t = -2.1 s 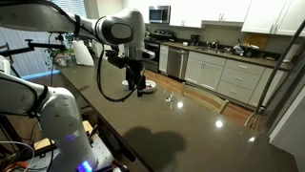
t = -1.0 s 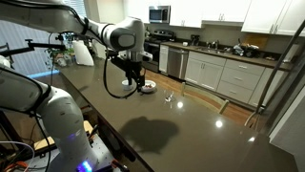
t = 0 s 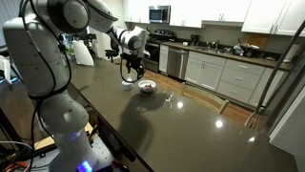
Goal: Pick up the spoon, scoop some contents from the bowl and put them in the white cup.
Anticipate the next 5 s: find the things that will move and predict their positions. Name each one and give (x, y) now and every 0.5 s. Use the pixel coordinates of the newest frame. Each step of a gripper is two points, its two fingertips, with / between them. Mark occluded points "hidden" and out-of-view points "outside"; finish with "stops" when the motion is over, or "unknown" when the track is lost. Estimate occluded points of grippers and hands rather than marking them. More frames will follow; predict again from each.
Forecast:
gripper: (138, 79)/(129, 74) (136, 77)/(128, 72) (134, 78)/(127, 72) (132, 80)/(125, 74) (127, 84)/(121, 77) (129, 87)/(122, 82) (133, 88)/(125, 85) (137, 89)/(129, 87) (141, 90)/(132, 88) (145, 91)/(136, 89) (148, 92)/(140, 90)

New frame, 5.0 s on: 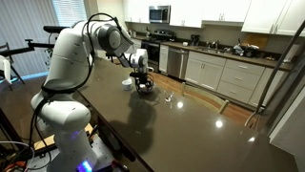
gripper: (148, 92)/(140, 90) (150, 93)/(142, 91) (152, 92)/(145, 89) (152, 91)/(146, 86) (150, 91)/(144, 84) (149, 90)/(144, 84) (152, 92)/(148, 85) (154, 91)/(150, 82) (152, 91)/(148, 82) (151, 95)/(147, 86) (153, 92)/(149, 84)

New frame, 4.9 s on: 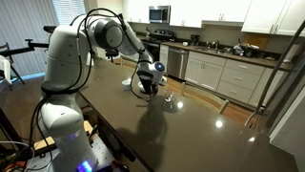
gripper: (153, 93)/(149, 84) (154, 93)/(150, 84) (156, 92)/(153, 83) (156, 91)/(154, 81) (154, 90)/(153, 80) (151, 90)/(150, 80) stops

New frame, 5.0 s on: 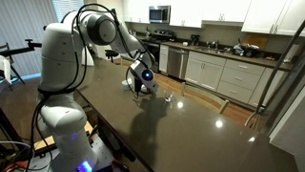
gripper: (149, 90)/(148, 81) (149, 89)/(149, 80) (150, 88)/(149, 81) (150, 86)/(149, 83) stops

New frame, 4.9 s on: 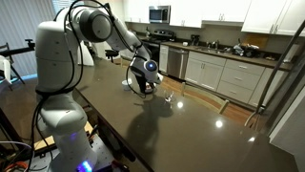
gripper: (150, 85)/(150, 85) (152, 85)/(151, 84) (153, 84)/(153, 84) (152, 84)/(152, 84) (150, 86)/(150, 86) (149, 86)/(148, 86) (146, 87)/(146, 86) (144, 86)/(144, 85) (143, 85)/(143, 84) (145, 82)/(145, 82) (145, 79)/(145, 79)

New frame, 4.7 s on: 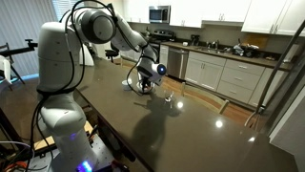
gripper: (145, 81)/(145, 81) (145, 78)/(144, 78) (143, 78)/(143, 78) (140, 77)/(140, 77) (136, 77)/(135, 76) (133, 78)/(133, 77) (132, 78)/(132, 78) stops

